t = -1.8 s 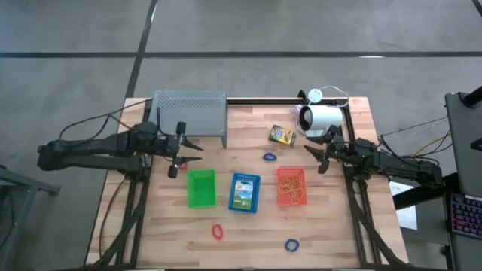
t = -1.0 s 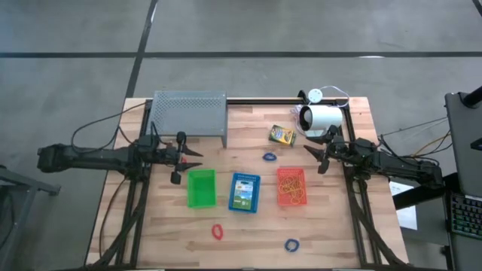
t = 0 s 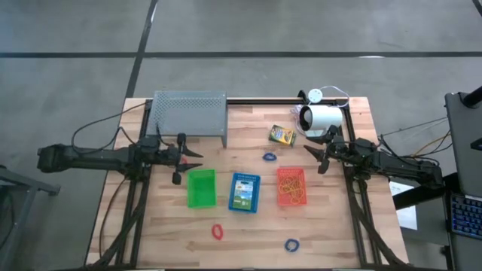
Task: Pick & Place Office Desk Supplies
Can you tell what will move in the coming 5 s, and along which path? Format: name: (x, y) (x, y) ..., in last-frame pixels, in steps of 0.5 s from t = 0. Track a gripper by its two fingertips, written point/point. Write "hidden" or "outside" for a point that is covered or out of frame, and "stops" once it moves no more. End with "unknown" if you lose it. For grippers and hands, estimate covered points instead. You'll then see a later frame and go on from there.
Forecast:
robot's left gripper: (203, 158)/(202, 165) (199, 166)/(198, 172) stops
robot's right gripper: (304, 146)/(306, 139) (304, 146)/(306, 139) (304, 146)/(306, 139) (306, 142)/(307, 136) (304, 136)/(307, 132) (296, 133)/(301, 132) (296, 138)/(299, 139) (295, 145)/(299, 147) (296, 150)/(300, 152) (294, 147)/(298, 149) (292, 144)/(297, 146)

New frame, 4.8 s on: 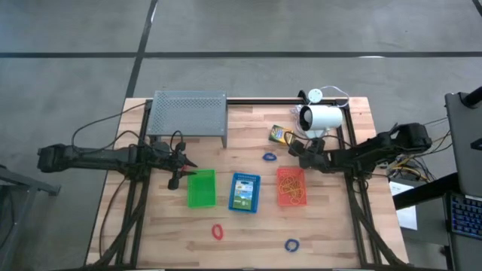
yellow crayon box: (282, 135) (282, 135) (282, 135) (281, 135) (280, 135) (278, 135) (276, 135) (266, 139) (260, 145) stops
robot's right gripper: (292, 145)/(297, 147) (292, 143)/(297, 146) (293, 143)/(297, 146) (293, 143)/(298, 145) (287, 140)/(292, 142) (284, 133)/(289, 134) (278, 134)/(283, 135) (262, 143)/(267, 143) (265, 143)/(269, 142) (266, 148)/(271, 148) (264, 148)/(267, 147)

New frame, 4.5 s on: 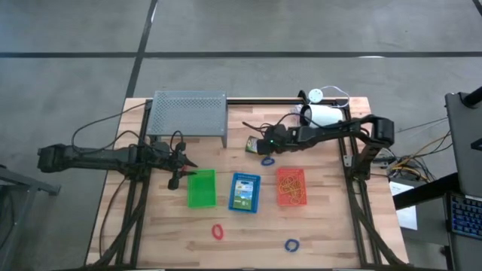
yellow crayon box: (258, 147) (257, 146) (256, 146) (257, 144) (257, 139) (255, 133) (255, 146) (261, 164) (260, 173) (254, 178) (250, 184)
robot's right gripper: (266, 148)/(271, 148) (264, 148)/(267, 147) (265, 148)/(266, 148) (267, 145)/(267, 145) (265, 138)/(265, 138) (265, 129)/(265, 129) (264, 140)/(264, 140) (267, 155)/(267, 155) (262, 160)/(262, 160) (252, 167)/(252, 167) (250, 177)/(250, 177)

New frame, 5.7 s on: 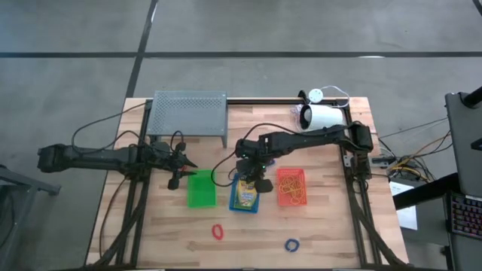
robot's right gripper: (247, 183)/(247, 183) (246, 182)/(246, 182) (248, 182)/(248, 182) (248, 182)/(248, 182) (248, 184)/(247, 181) (248, 185)/(247, 180) (248, 185)/(247, 180) (246, 184)/(244, 179) (239, 177)/(237, 172) (234, 163)/(233, 158) (240, 150)/(239, 145)

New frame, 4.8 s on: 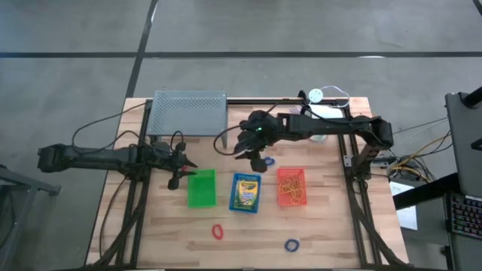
robot's right gripper: (236, 158)/(235, 153) (253, 143)/(253, 138) (276, 143)/(276, 138) (294, 145)/(295, 140) (303, 146)/(304, 141) (305, 149)/(306, 144) (306, 147)/(307, 142) (311, 139)/(312, 134) (306, 132)/(308, 129) (283, 140)/(285, 136) (269, 150)/(271, 146)

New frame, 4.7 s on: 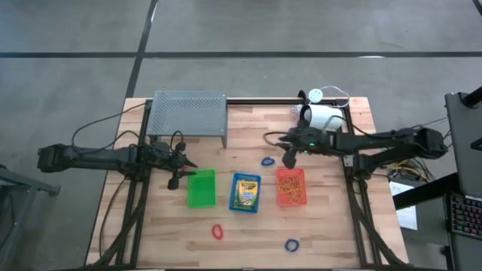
robot's right gripper: (276, 144)/(278, 140) (270, 153)/(271, 149) (268, 163)/(268, 159) (268, 168)/(268, 165) (268, 168)/(267, 165) (267, 166)/(268, 163) (266, 166)/(267, 162) (267, 166)/(267, 163) (267, 166)/(267, 164) (266, 164)/(266, 163) (256, 148)/(256, 147)

